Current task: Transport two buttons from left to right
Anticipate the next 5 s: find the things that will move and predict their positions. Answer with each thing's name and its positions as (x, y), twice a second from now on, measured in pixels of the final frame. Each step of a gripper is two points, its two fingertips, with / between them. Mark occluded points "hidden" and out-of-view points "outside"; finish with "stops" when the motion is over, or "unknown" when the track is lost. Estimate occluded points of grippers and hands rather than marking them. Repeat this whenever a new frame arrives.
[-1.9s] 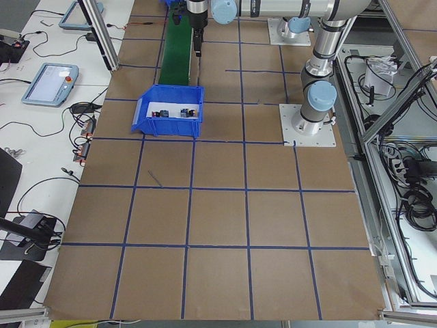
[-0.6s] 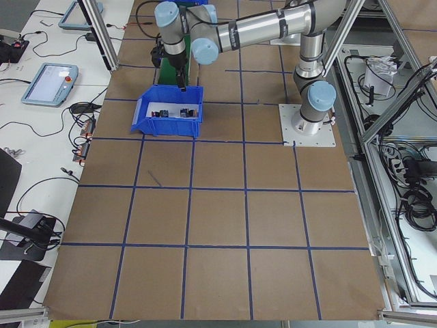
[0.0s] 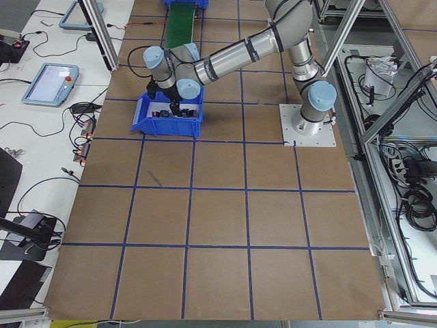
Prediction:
yellow-capped push button: (188, 113) (188, 105) (188, 97) (187, 89) (182, 80) (178, 74) (179, 76) (180, 77) hidden hidden hidden
robot's left gripper: (181, 117)/(181, 102) (183, 120)/(184, 107) (182, 113)/(182, 108) (181, 93)/(181, 88) (174, 74)/(175, 69) (171, 76)/(172, 71) (170, 79)/(171, 74) (169, 70)/(171, 57) (162, 92)/(165, 77) (164, 116)/(165, 101) (167, 120)/(168, 106)

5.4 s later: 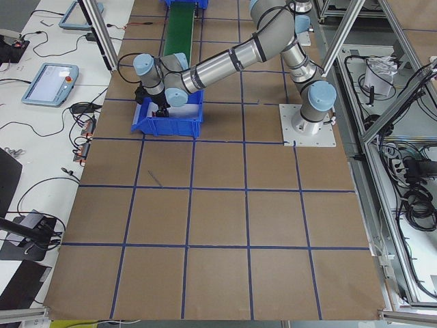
yellow-capped push button: hidden hidden hidden (180, 66) hidden hidden hidden hidden hidden (181, 57) (181, 55)
red-capped push button: (160, 114) (159, 108) (162, 94) (173, 74) stops
robot's left gripper: (168, 121)/(169, 108) (167, 117)/(167, 110) (169, 97)/(170, 91) (182, 76)/(183, 70) (182, 71)/(183, 65) (179, 76)/(180, 71) (177, 85)/(178, 80) (178, 86)/(179, 81) (178, 77)/(181, 65) (190, 52)/(194, 40) (201, 53)/(204, 41)

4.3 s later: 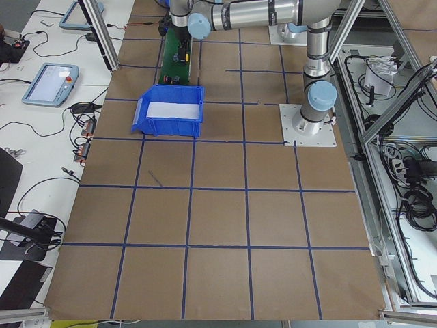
yellow-capped push button: (181, 57) (181, 56) (181, 54) (181, 53) (181, 51) (181, 50) (181, 48) (182, 47) (182, 45) stops
red-capped push button: (171, 79) (172, 78) (172, 76) (172, 74) (172, 73) (172, 71) (173, 69) (173, 68) (173, 66) stops
robot's left gripper: (184, 64)/(188, 52) (197, 51)/(201, 39) (200, 55)/(202, 43) stops
robot's right gripper: outside outside outside outside outside outside outside outside outside outside (187, 9)/(190, 2)

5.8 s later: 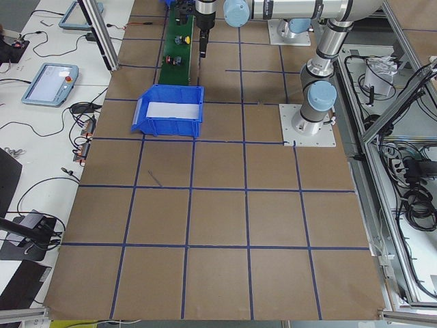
yellow-capped push button: (182, 40) (182, 39) (181, 35) (180, 30) (180, 27) hidden hidden hidden hidden hidden hidden
red-capped push button: (173, 60) (173, 59) (174, 57) (174, 56) (174, 54) (174, 52) (175, 51) (175, 49) (175, 48) stops
robot's right gripper: (178, 25)/(181, 18) (178, 33)/(181, 27) (180, 39)/(182, 33) (180, 37)/(181, 34) (176, 20)/(177, 17) outside outside outside outside outside outside

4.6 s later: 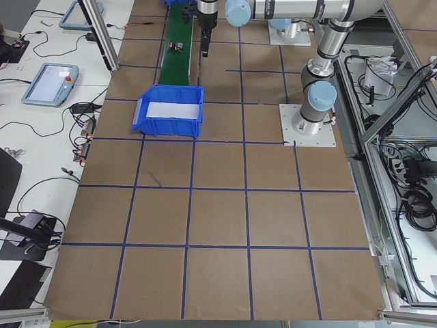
red-capped push button: (175, 46) (175, 44) (175, 43) (175, 42) (176, 40) (176, 38) (176, 37) (176, 35) (177, 34) (176, 28) (176, 22)
robot's right gripper: outside outside outside (177, 3)/outside (179, 15)/(178, 8) (180, 23)/(180, 15) (180, 26)/(180, 18) (179, 29)/(179, 21) (179, 31)/(180, 24) (180, 34)/(181, 27) (179, 33)/(179, 29)

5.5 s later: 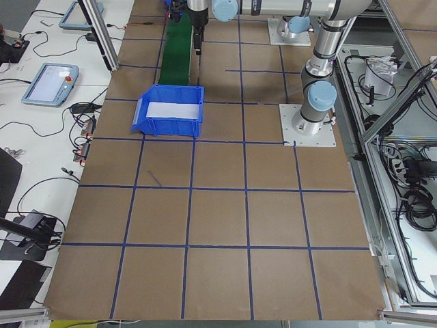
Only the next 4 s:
robot's right gripper: (175, 19)/(175, 15) outside outside outside outside outside outside outside outside

